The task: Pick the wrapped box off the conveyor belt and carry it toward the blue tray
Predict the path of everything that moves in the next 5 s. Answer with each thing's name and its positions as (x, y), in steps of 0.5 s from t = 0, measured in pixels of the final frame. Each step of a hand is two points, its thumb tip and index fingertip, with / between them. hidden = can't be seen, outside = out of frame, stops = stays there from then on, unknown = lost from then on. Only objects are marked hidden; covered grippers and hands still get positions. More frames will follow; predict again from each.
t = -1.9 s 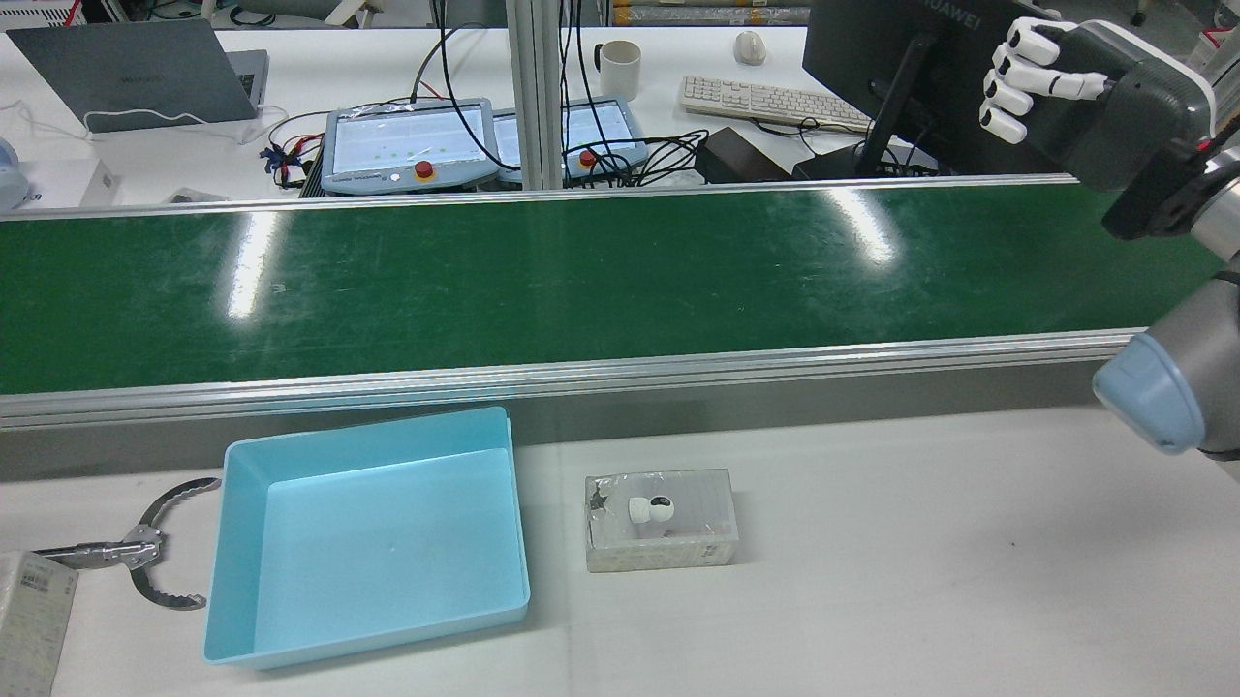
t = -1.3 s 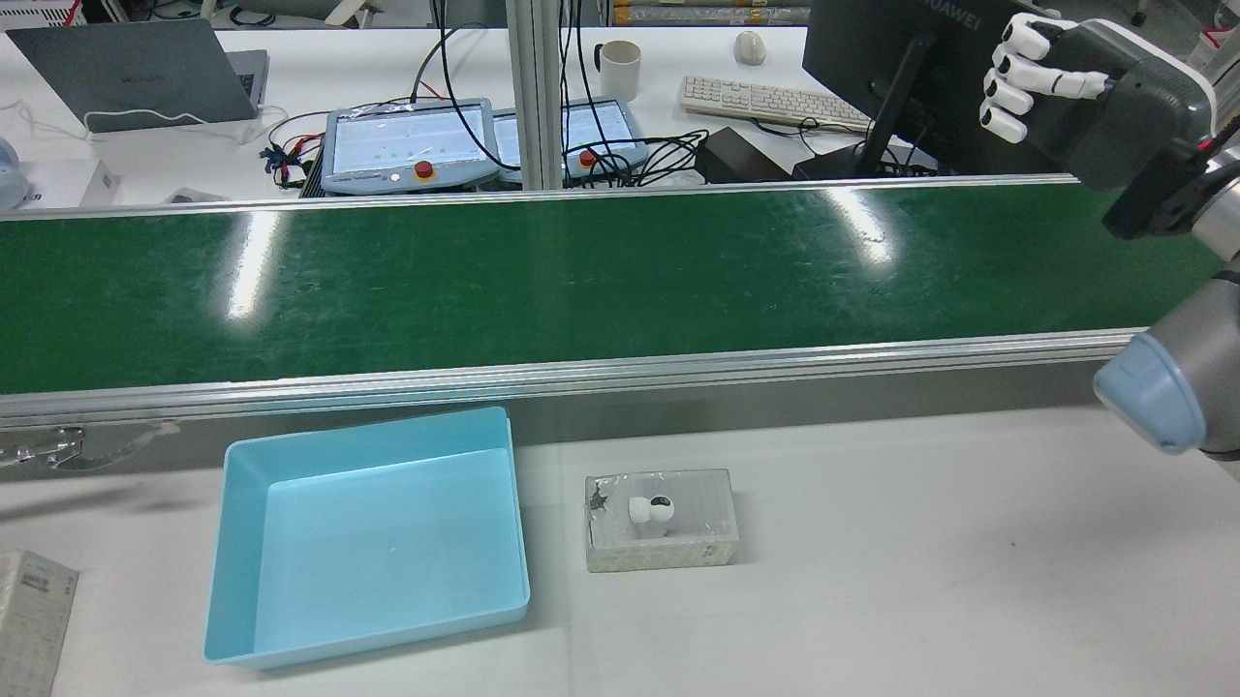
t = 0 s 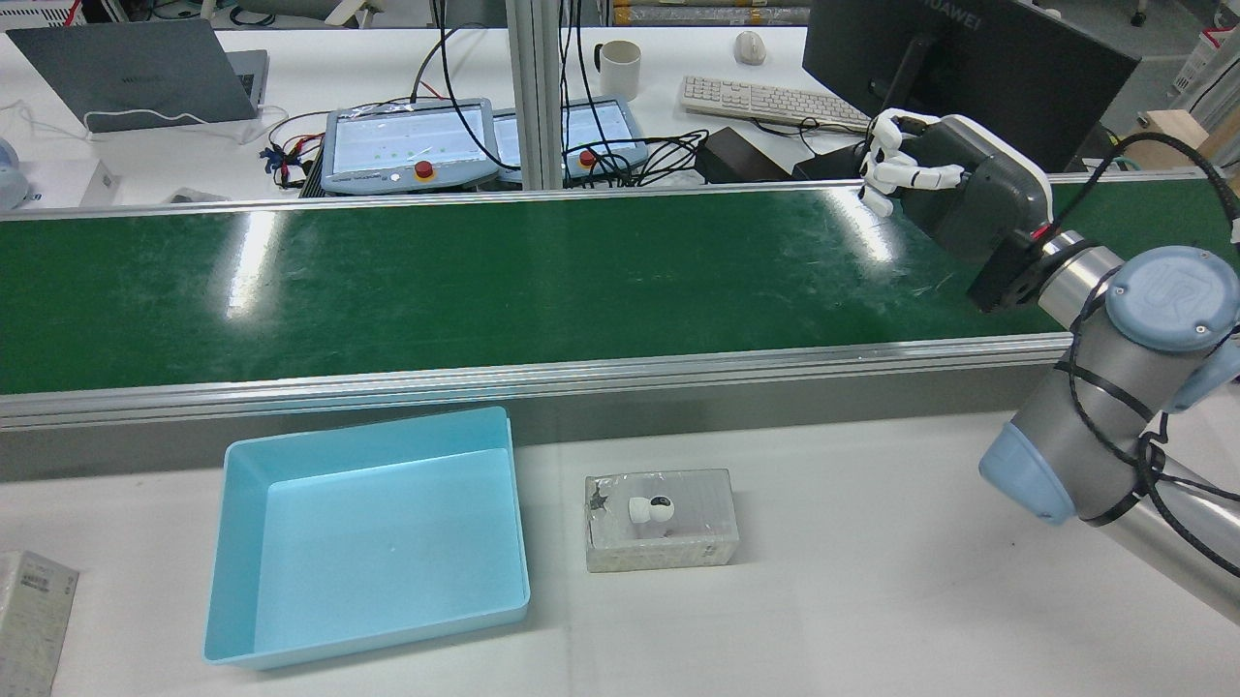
wrapped white box: hidden hidden hidden hidden hidden (4, 300) (9, 296) (20, 288) (35, 280) (51, 273) (69, 268)
blue plastic tray: hidden hidden hidden (291, 682) (325, 677) (339, 676) stops
five-fingered robot hand: (872, 172)/(880, 155) (845, 184)/(864, 151) (854, 173)/(847, 71) (877, 187)/(860, 78) (878, 193)/(856, 87) (873, 194)/(850, 89) (869, 194)/(842, 93) (867, 201)/(838, 101) (866, 207)/(835, 107) (866, 209)/(833, 110) (875, 217)/(831, 112)

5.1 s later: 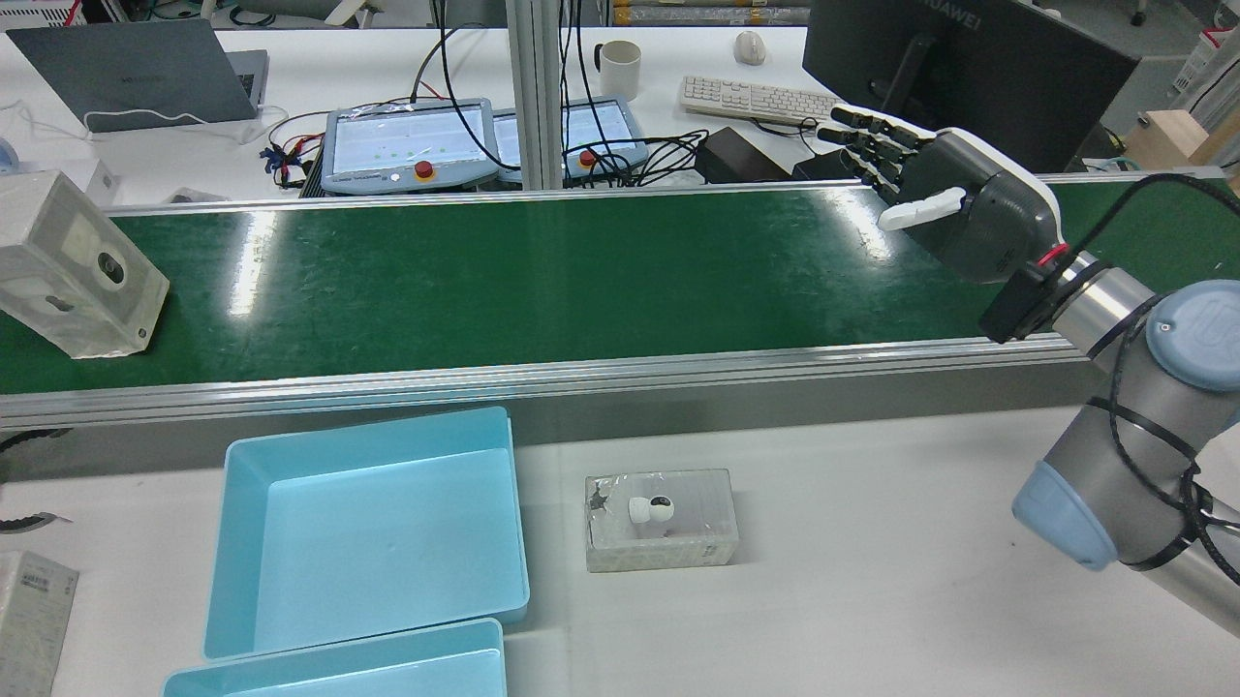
wrapped white box: (74, 267) (96, 263) (123, 261) (155, 260) (185, 259) (216, 257) (247, 256) (278, 255) (311, 253) (344, 251) (376, 249)
five-fingered robot hand: (880, 221)/(831, 112) (881, 224)/(829, 116) (876, 221)/(829, 116) (874, 221)/(827, 118) (876, 222)/(827, 118) (873, 220)/(826, 119) (869, 217)/(823, 119) (866, 213)/(823, 116) (860, 212)/(816, 116) (845, 210)/(803, 115) (812, 216)/(775, 121)

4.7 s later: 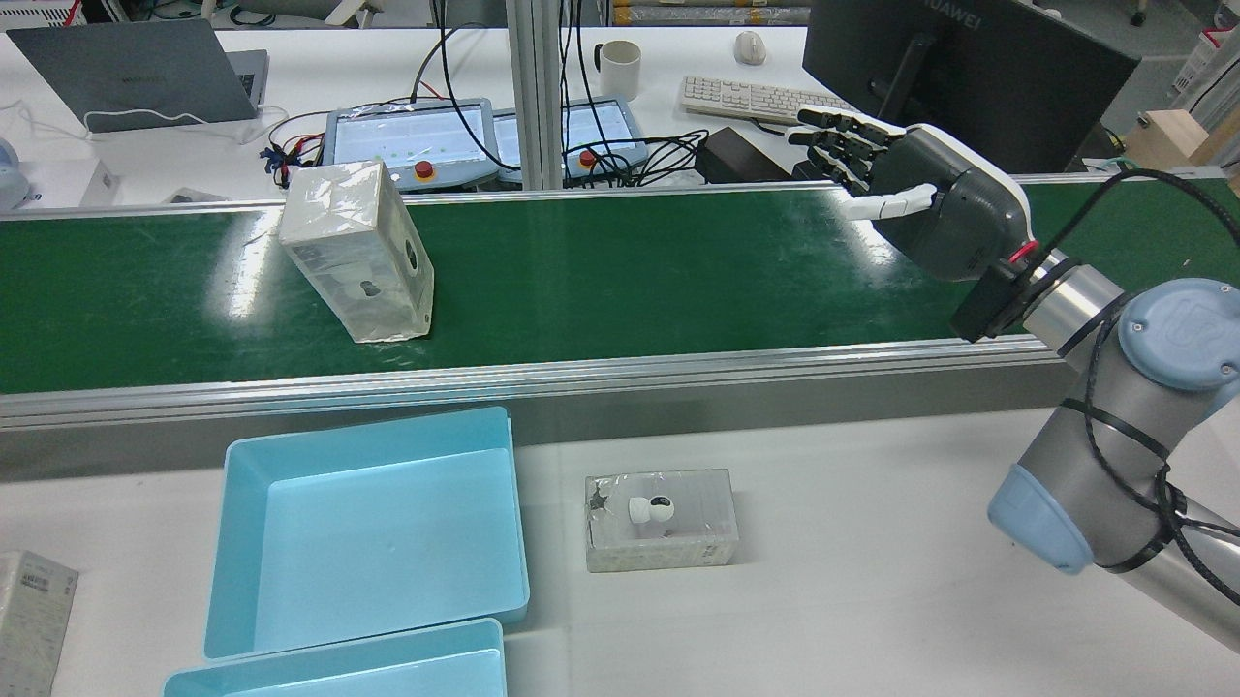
wrapped white box: (356, 250) (389, 249) (421, 248) (452, 247) (482, 246) (512, 244) (542, 243) (573, 241) (604, 239) (625, 237) (630, 236)
five-fingered robot hand: (839, 209)/(798, 114) (794, 220)/(759, 126) (750, 231)/(720, 138) (710, 242)/(685, 148) (680, 252)/(659, 157) (649, 262)/(634, 166) (656, 250)/(645, 155) (668, 255)/(656, 154) (660, 263)/(650, 158) (636, 255)/(629, 153) (616, 257)/(608, 157)

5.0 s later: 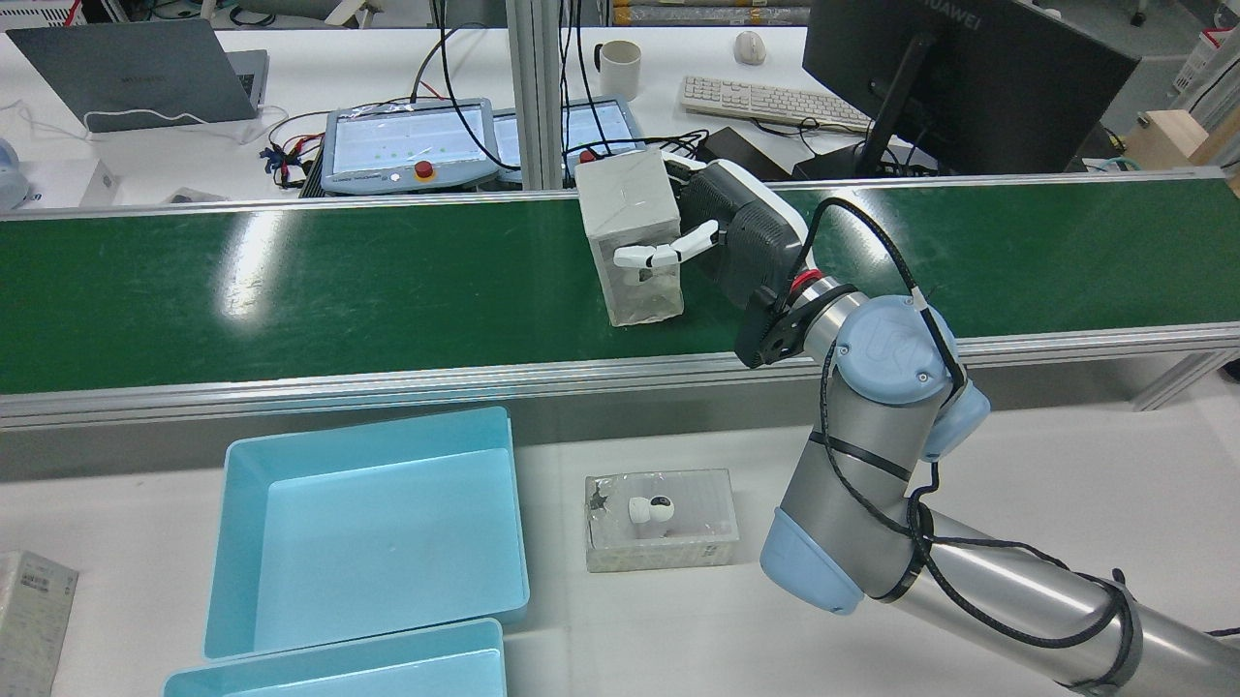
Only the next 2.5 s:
wrapped white box: (630, 236) (651, 251) (565, 334) (489, 402) (430, 421) (384, 410)
five-fingered robot hand: (616, 257)/(608, 157) (643, 263)/(625, 162) (554, 340)/(542, 232) (472, 408)/(467, 295) (412, 446)/(413, 309) (376, 455)/(382, 271)

